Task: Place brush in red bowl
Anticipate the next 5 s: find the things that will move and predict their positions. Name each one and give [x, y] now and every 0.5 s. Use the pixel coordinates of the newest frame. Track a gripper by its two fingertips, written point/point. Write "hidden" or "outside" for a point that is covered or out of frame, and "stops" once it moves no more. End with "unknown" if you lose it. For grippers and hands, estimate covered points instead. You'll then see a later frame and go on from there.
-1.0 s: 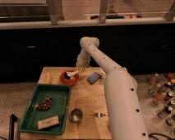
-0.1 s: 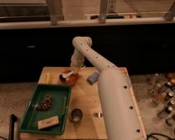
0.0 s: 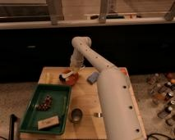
white brush with black bristles: [71, 73] [69, 74] [67, 76] [66, 76] [65, 77] stops
robot's right gripper: [72, 76]/[72, 75] [71, 77]/[70, 76] [71, 80]/[65, 75] [73, 82]/[61, 74] [73, 82]/[62, 74] [74, 82]/[63, 74] [75, 81]/[64, 72] [77, 79]/[65, 70] stops

